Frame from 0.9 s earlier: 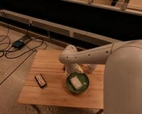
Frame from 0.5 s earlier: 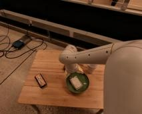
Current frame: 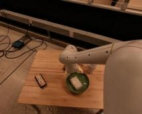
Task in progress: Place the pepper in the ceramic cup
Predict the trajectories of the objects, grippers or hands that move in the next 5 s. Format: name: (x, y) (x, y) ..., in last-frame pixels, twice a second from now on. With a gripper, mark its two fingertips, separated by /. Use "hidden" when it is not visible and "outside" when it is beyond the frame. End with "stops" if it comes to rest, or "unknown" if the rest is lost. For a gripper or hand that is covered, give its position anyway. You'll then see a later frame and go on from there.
dark red pepper: (66, 66) (66, 66) (66, 66) (66, 66) (66, 66) (66, 66) (66, 66) (67, 66) (68, 65) (72, 62) (78, 59)
robot's right gripper: (67, 77)/(81, 73) (67, 77)/(81, 73) (67, 77)/(81, 73) (65, 75)/(80, 71) (62, 69)/(75, 67) (61, 67)/(74, 66) (61, 66)/(71, 65) (65, 67)/(68, 66) (66, 66)/(67, 66) (70, 62)/(71, 62) (78, 58)/(79, 58)

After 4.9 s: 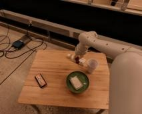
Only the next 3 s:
dark red pepper: (77, 60) (83, 58) (89, 58) (91, 58) (92, 60) (92, 62) (92, 63)
robot's right gripper: (76, 59)/(77, 59) (83, 57)/(84, 57) (88, 56)/(89, 56) (90, 56)/(92, 57) (86, 56)/(97, 58) (85, 57)/(98, 59) (86, 56)/(99, 59)

